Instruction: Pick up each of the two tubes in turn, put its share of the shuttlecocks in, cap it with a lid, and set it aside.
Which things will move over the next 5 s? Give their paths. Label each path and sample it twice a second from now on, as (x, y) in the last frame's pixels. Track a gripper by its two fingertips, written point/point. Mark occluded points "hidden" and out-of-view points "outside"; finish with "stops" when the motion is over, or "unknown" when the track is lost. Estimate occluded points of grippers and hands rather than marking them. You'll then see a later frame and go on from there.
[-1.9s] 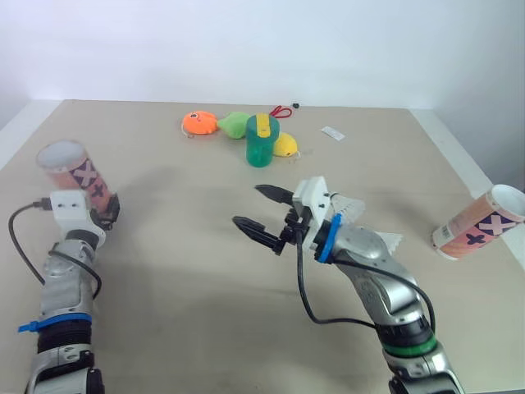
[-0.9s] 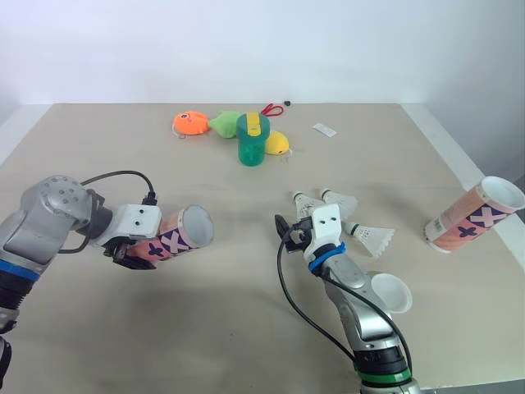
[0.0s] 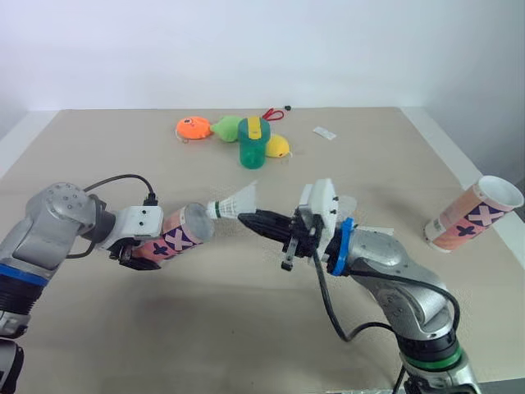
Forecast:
pink patterned tube: (172, 234) (175, 231) (179, 233) (181, 233) (184, 234) (185, 233) (186, 232) stops
white shuttlecock: (235, 205) (202, 218) hidden hidden hidden hidden hidden hidden hidden hidden hidden
white shuttlecock: (372, 237) (377, 240) hidden hidden hidden (352, 231) (269, 213) (222, 215) (214, 218) (207, 220) (207, 220)
white shuttlecock: (339, 202) (343, 205) (345, 208) (348, 208) (350, 209) (351, 209) (352, 209) (354, 209) (354, 209) (354, 209) (331, 195)
left gripper: (161, 268)/(157, 234) (165, 267)/(161, 232) (168, 268)/(164, 233) (171, 268)/(166, 233) (173, 268)/(168, 233) (175, 267)/(170, 232) (177, 265)/(172, 231) stops
right gripper: (238, 217)/(245, 211) (203, 234)/(211, 219) (308, 218)/(347, 198) (333, 228)/(361, 216) (358, 239)/(374, 234) (340, 237)/(347, 236) (263, 226)/(269, 221) (240, 225)/(253, 219) (283, 220)/(308, 215) (326, 214)/(363, 210) (319, 200)/(328, 198)

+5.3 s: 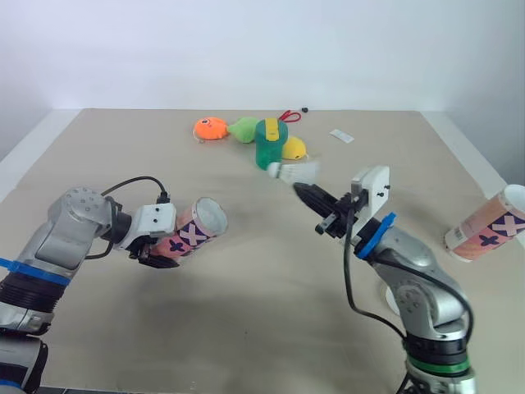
pink patterned tube: (189, 231) (190, 228) (189, 228) (186, 229) (189, 228) (222, 209) (253, 223) (256, 225) (257, 226) stops
white shuttlecock: (295, 172) (223, 209) (211, 215) hidden (207, 217) (228, 187) (253, 204) (256, 208) (257, 209) hidden hidden
round white lid: (409, 301) hidden (409, 301) hidden hidden (414, 305) (412, 300) (410, 299) (368, 233) (313, 194) (269, 201)
left gripper: (180, 265)/(174, 231) (181, 263)/(175, 229) (180, 263)/(174, 229) (178, 263)/(173, 230) (183, 263)/(176, 230) (229, 250)/(213, 220) (272, 254)/(249, 231) (274, 253)/(251, 231) stops
right gripper: (293, 185)/(299, 183) (226, 222)/(232, 218) (224, 200)/(227, 195) (201, 215)/(203, 210) (208, 203)/(210, 198) (320, 234)/(323, 209) (395, 286)/(409, 255) (403, 290)/(412, 272) (363, 219)/(369, 211) (307, 178)/(312, 170) (260, 187)/(263, 180)

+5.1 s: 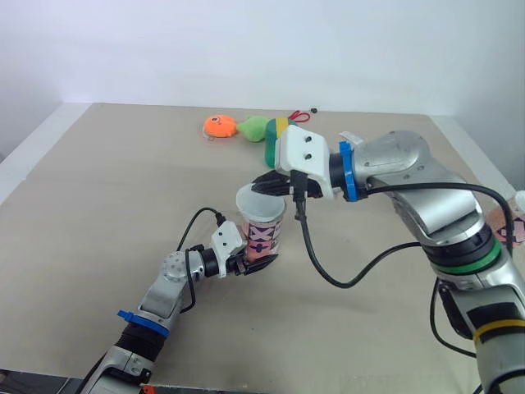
right gripper: (251, 189)/(253, 181) (260, 192)/(262, 185) (258, 191)/(260, 184) (257, 191)/(259, 183) (258, 190)/(259, 183) (260, 191)/(262, 183) (261, 191)/(263, 184) (261, 191)/(263, 183) (260, 190)/(262, 183) (257, 190)/(259, 183) (254, 190)/(256, 183)

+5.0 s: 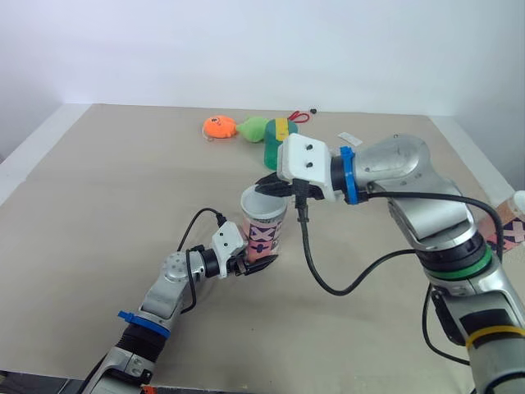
round white lid: (263, 202) (266, 204) (261, 209) (258, 210) (258, 209) (258, 209) (258, 207) (266, 198) (276, 196) (273, 204) (270, 204)
right gripper: (254, 190)/(256, 183) (257, 193)/(258, 186) (252, 196)/(253, 190) (249, 199)/(250, 193) (248, 198)/(249, 193) (247, 198)/(248, 192) (247, 195)/(247, 188) (254, 184)/(256, 178) (264, 183)/(266, 176) (261, 193)/(262, 186) (258, 193)/(259, 186)

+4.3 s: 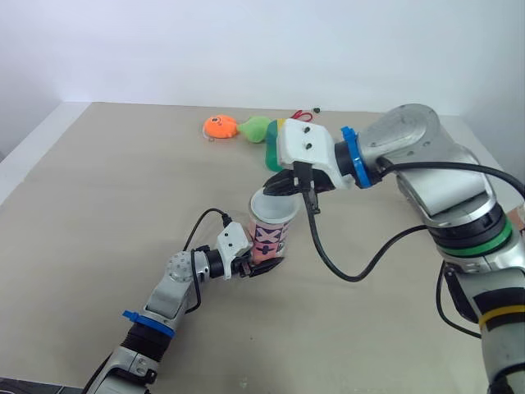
pink patterned tube: (270, 228) (269, 228) (268, 227) (268, 227) (268, 227) (268, 227) (268, 226) (267, 226) (263, 225) (258, 227) (251, 231)
round white lid: (274, 204) (271, 204) (270, 204) (270, 204) (271, 204) (270, 204) (270, 203) (268, 203) (263, 203) (259, 204) (252, 209)
left gripper: (285, 258)/(262, 235) (284, 257)/(261, 234) (284, 256)/(261, 234) (284, 256)/(261, 234) (284, 256)/(261, 234) (283, 256)/(260, 234) (283, 255)/(260, 233) (282, 254)/(259, 232) (279, 254)/(256, 232) (274, 256)/(251, 234) (268, 261)/(245, 239)
right gripper: (262, 193)/(263, 186) (259, 193)/(260, 186) (256, 192)/(257, 179) (253, 191)/(252, 162) (249, 189)/(248, 145) (249, 193)/(248, 153) (250, 199)/(250, 178) (251, 204)/(251, 199) (244, 205)/(244, 200) (240, 210)/(240, 204) (233, 215)/(233, 209)

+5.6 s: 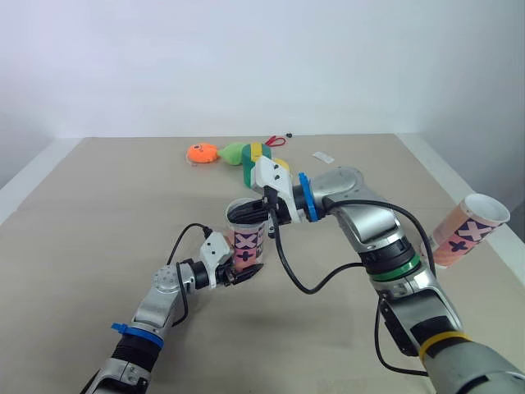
pink patterned tube: (246, 235) (253, 232) (259, 230) (266, 229) (267, 229) (266, 230) (265, 232) (266, 232) (269, 230) (272, 228) (274, 227)
round white lid: (247, 213) (254, 209) (259, 207) (267, 206) (269, 206) (268, 208) (266, 210) (267, 211) (270, 208) (274, 206) (276, 205)
left gripper: (263, 264)/(241, 242) (271, 261)/(248, 239) (277, 259)/(254, 237) (284, 258)/(260, 235) (285, 258)/(261, 235) (283, 260)/(260, 237) (281, 262)/(258, 239) (281, 263)/(259, 240) (285, 261)/(262, 238) (288, 259)/(265, 236) (289, 259)/(266, 236)
right gripper: (229, 220)/(228, 215) (234, 217)/(234, 211) (239, 213)/(238, 207) (245, 200)/(244, 195) (263, 193)/(262, 187) (260, 203)/(259, 197) (257, 212)/(256, 206) (255, 217)/(254, 212) (254, 217)/(253, 212) (269, 199)/(267, 194) (279, 202)/(276, 196)

